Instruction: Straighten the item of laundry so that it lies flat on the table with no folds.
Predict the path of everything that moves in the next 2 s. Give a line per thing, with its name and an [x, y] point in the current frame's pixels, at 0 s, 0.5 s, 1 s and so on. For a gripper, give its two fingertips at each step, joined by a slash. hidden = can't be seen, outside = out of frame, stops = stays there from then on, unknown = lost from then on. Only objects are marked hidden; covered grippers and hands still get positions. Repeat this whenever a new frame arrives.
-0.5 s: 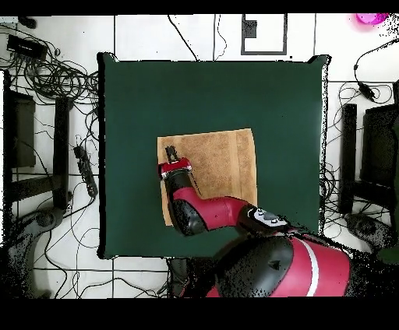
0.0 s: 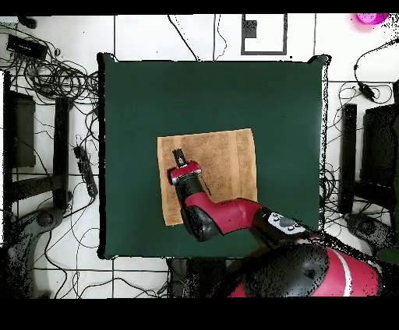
gripper: [177, 150]/[177, 150] [182, 147]/[182, 147] [193, 154]/[193, 154] [208, 172]/[208, 172] [222, 178]/[222, 178]

